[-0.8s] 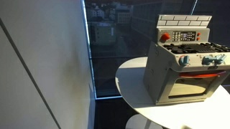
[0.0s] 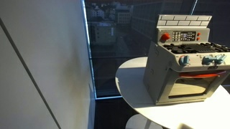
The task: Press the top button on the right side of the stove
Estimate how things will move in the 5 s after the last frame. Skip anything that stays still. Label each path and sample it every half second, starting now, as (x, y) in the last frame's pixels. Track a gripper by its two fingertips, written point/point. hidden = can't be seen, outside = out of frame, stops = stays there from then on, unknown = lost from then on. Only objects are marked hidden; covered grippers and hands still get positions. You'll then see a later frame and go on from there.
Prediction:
black robot gripper: outside outside outside outside outside outside outside (225, 34)/(229, 37) (216, 34)/(229, 38) (209, 35)/(227, 39) (206, 35)/(224, 39)

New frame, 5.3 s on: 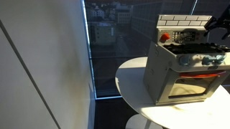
black robot gripper: (204, 36)/(222, 39) (203, 35)/(221, 39) (202, 35)/(220, 38) (201, 34)/(219, 38) (200, 34)/(218, 38) (200, 34)/(217, 38) (200, 35)/(217, 38) (205, 35)/(221, 39) (212, 35)/(227, 39) outside outside

